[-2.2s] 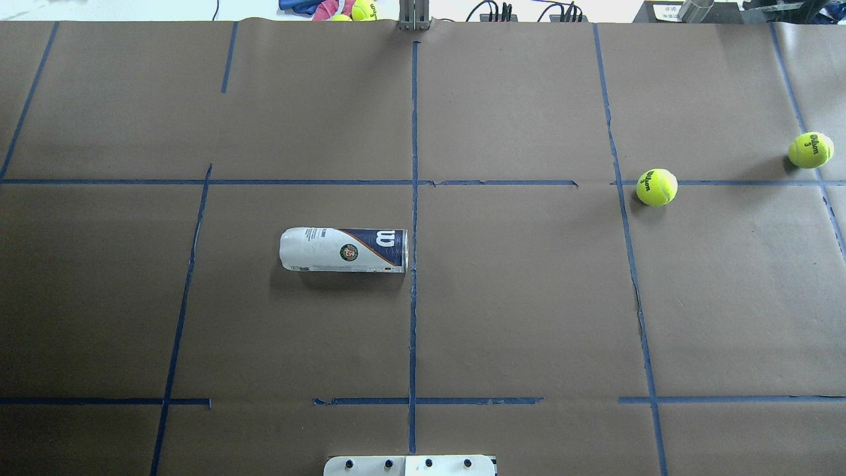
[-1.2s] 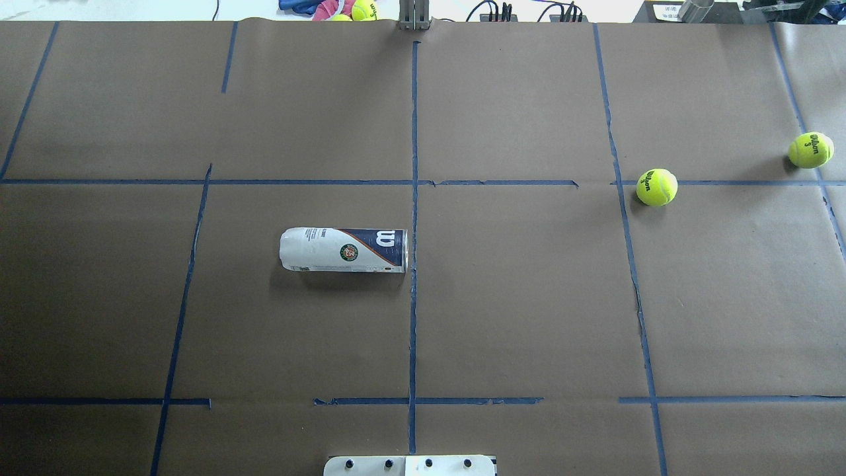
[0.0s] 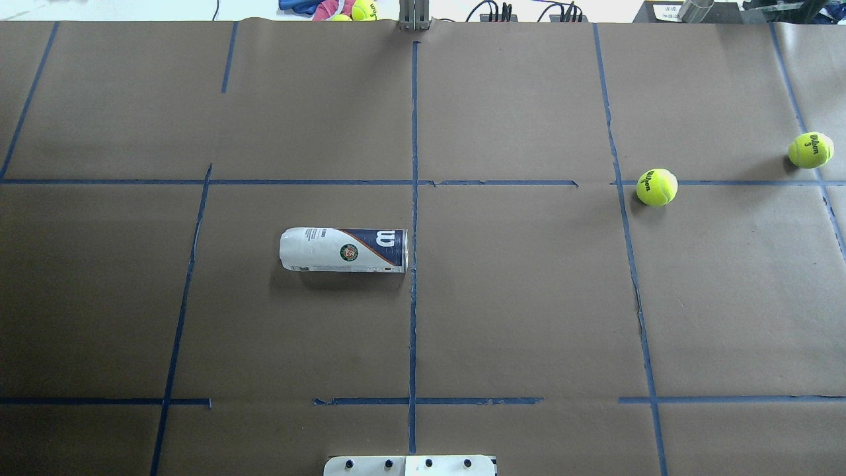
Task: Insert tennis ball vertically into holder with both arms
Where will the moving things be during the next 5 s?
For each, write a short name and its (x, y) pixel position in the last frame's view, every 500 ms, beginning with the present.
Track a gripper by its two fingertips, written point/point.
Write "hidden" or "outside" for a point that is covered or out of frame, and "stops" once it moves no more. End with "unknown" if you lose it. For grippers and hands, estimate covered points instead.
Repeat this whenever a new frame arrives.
robot's left gripper: outside outside (46, 156)/(72, 192) (217, 174)/(235, 217) (345, 204)/(358, 253) (379, 210)/(382, 259) (388, 224)/(386, 273) (387, 228)/(384, 276) (387, 227)/(384, 273) (382, 231)/(379, 273) (393, 223)/(392, 257)

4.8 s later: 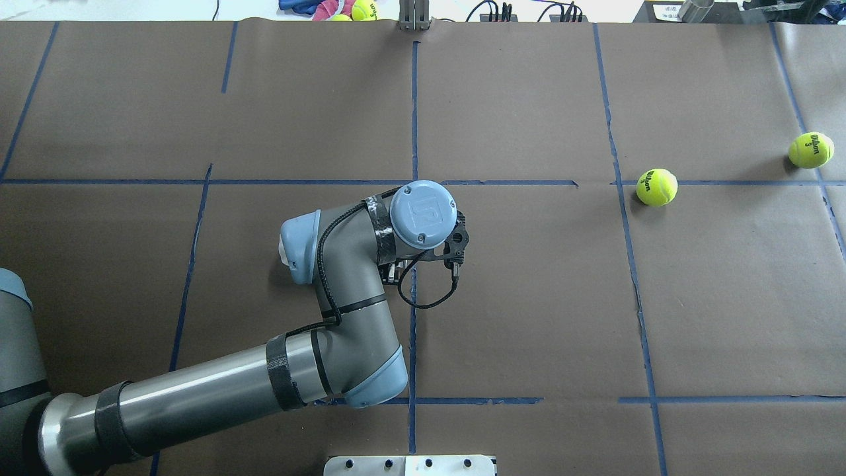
white tennis ball can: (344, 250) hidden hidden (431, 200) (421, 207) (411, 214) (406, 219) stops
yellow tennis ball: (657, 186) (657, 186) (657, 186) (657, 186) (657, 186) (657, 186) (657, 186) (657, 186) (657, 186) (657, 187) (613, 179)
robot's left gripper: (383, 232)/(381, 265) (416, 200)/(422, 237) (439, 156)/(463, 190) (429, 160)/(458, 188) (408, 177)/(437, 203) (401, 182)/(430, 210) (399, 183)/(430, 212) stops
robot's right gripper: outside outside outside outside (800, 149)/(843, 146) (728, 136)/(779, 128) (674, 139)/(721, 132) (649, 171)/(693, 164) (637, 193)/(680, 184) (632, 197)/(674, 187) (621, 179)/(653, 172)

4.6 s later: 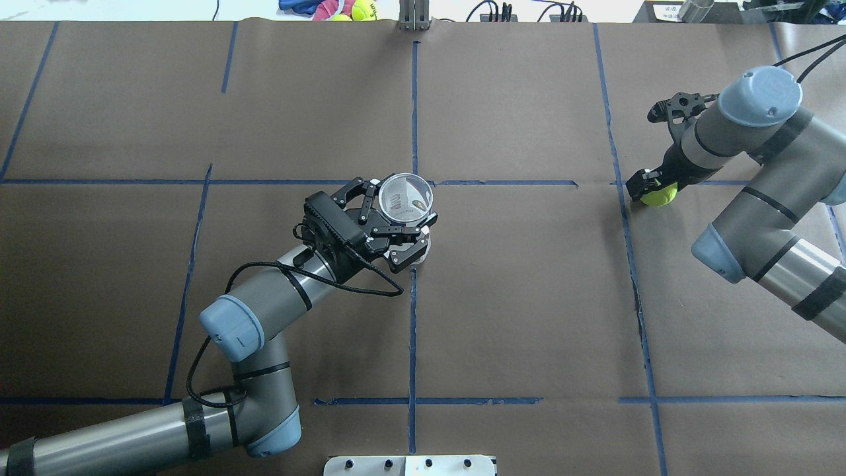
yellow tennis ball: (657, 188) (599, 177) (540, 166) (464, 171) (437, 175) (417, 179) (409, 201) (413, 240) stops
robot's right gripper: (633, 195)/(670, 186) (611, 173)/(643, 166) (530, 161)/(565, 163) (438, 169)/(477, 178) (399, 179)/(440, 191) (385, 180)/(426, 191) (381, 180)/(424, 191) (374, 181)/(429, 194) (375, 177)/(431, 191) (497, 132)/(549, 146) (646, 126)/(695, 127)

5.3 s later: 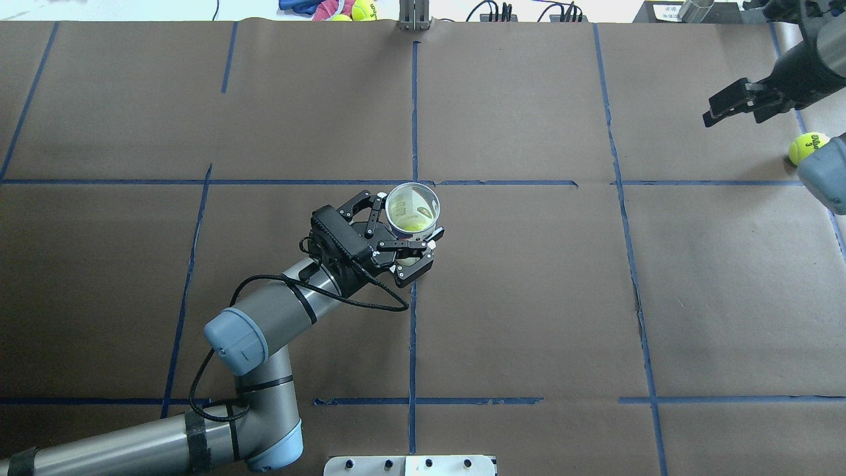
yellow tennis ball: (810, 149) (810, 149) (810, 149) (810, 149) (810, 149) (812, 149) (795, 145) (702, 137) (607, 132) (502, 150) (430, 169)
robot's right gripper: (712, 122)/(758, 117) (780, 131)/(824, 122) (799, 145)/(843, 133) (795, 154)/(840, 139) (787, 162)/(831, 144) (792, 160)/(835, 142) (792, 149)/(822, 136) (736, 118)/(768, 109) (588, 131)/(619, 136) (464, 142)/(499, 155) (411, 162)/(448, 176)

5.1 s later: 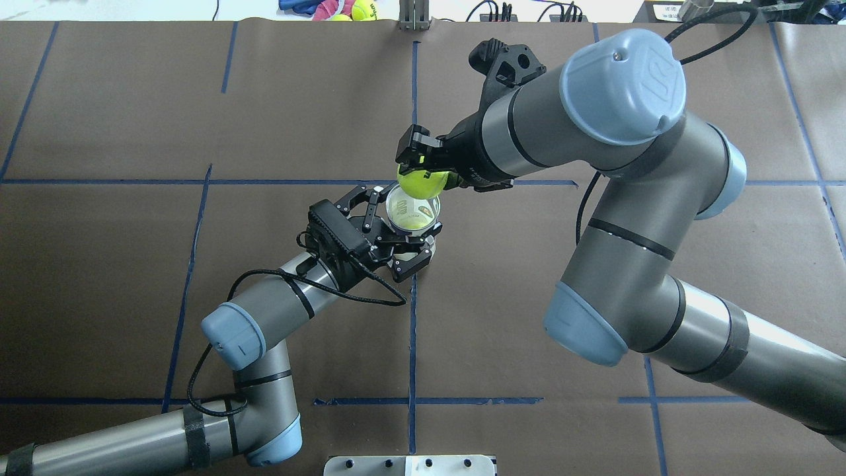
yellow tennis ball: (423, 176) (419, 191) (417, 201) (416, 206) (416, 222) stops
robot's left gripper: (401, 188)/(439, 224) (400, 188)/(438, 224) (401, 188)/(439, 225) (402, 189)/(440, 226) (403, 190)/(441, 226) (409, 175)/(451, 215) (396, 123)/(443, 162) (330, 79)/(380, 107) (254, 64)/(300, 87) (136, 59)/(183, 75) outside/(49, 85)
robot's right gripper: (406, 169)/(443, 182) (401, 188)/(439, 200) (397, 193)/(439, 206) (395, 190)/(443, 205) (397, 183)/(452, 201) (468, 132)/(524, 154) (618, 84)/(669, 106) (698, 84)/(749, 102) (753, 93)/(806, 104) (804, 101)/outside outside

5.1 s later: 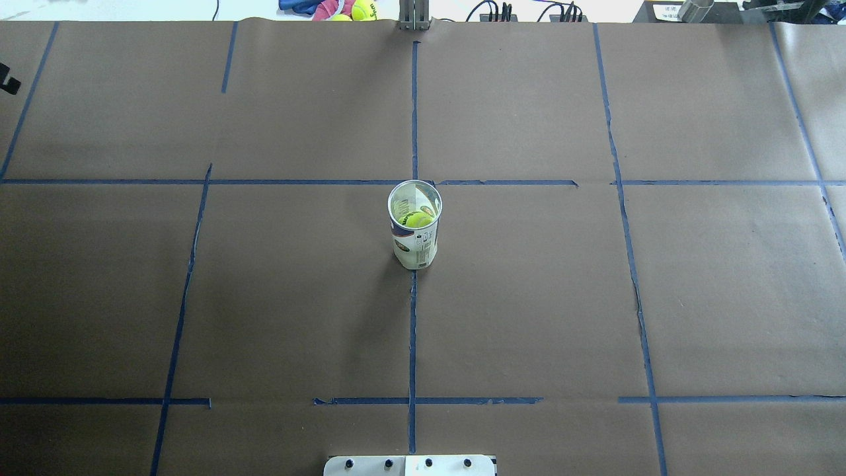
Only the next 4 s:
robot's left gripper: outside/(9, 88) outside outside outside outside outside outside outside outside

